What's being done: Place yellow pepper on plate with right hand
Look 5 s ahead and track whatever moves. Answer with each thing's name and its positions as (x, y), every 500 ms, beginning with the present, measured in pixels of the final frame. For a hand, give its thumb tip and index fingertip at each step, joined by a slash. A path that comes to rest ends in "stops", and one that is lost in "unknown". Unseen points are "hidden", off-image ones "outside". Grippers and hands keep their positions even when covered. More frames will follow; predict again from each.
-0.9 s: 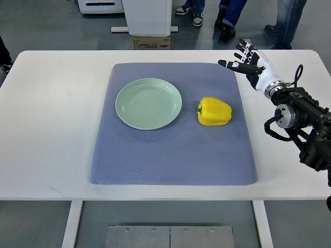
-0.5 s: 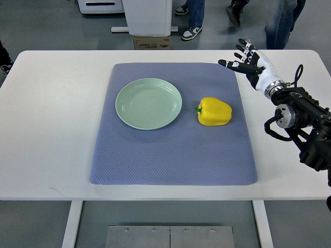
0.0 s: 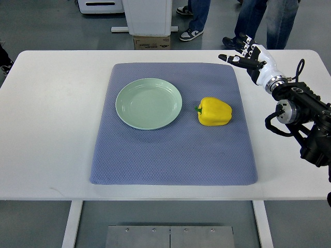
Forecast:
yellow bell pepper: (214, 112) (214, 112) (214, 112) (214, 112) (214, 112) (214, 112) (214, 112) (214, 112) (214, 106) (212, 94) (184, 86)
right robot hand: (219, 56)/(241, 34) (220, 57)/(241, 34) (222, 53)/(244, 30) (220, 61)/(239, 32) (216, 76)/(228, 37) (213, 93)/(218, 53) (209, 109)/(207, 69) (206, 125)/(197, 84) (204, 117)/(197, 87) (201, 103)/(195, 83) (173, 95)/(167, 74)

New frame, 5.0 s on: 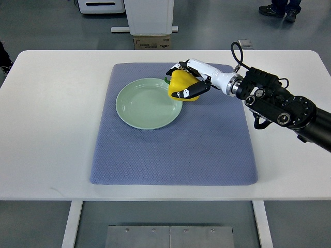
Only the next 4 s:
yellow bell pepper: (184, 85) (170, 91) (164, 96) (161, 100) (163, 102) stops
right robot hand: (172, 95)/(167, 74) (158, 100)/(152, 79) (153, 106)/(146, 85) (155, 112)/(148, 78) (161, 109)/(157, 66) (177, 82)/(185, 43) (199, 64)/(218, 33) (224, 63)/(248, 43) (235, 61)/(260, 48)

